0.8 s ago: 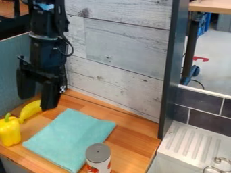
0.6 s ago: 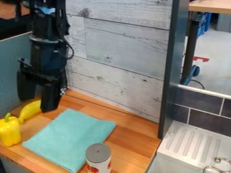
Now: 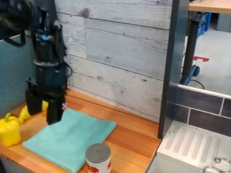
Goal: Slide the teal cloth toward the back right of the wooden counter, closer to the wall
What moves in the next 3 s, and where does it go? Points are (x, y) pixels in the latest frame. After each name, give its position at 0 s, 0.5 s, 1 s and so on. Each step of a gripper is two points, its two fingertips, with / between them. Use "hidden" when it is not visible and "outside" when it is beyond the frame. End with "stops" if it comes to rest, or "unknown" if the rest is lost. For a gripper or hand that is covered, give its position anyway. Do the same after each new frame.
teal cloth: (71, 138) (71, 136) (75, 130) (79, 127) (83, 125) (86, 123) (89, 122)
black robot gripper: (35, 113)/(53, 123) (44, 142)/(60, 150) (49, 141)/(65, 149) (47, 135)/(64, 143) (40, 126)/(60, 135) (32, 117)/(56, 126) (28, 111)/(53, 121)

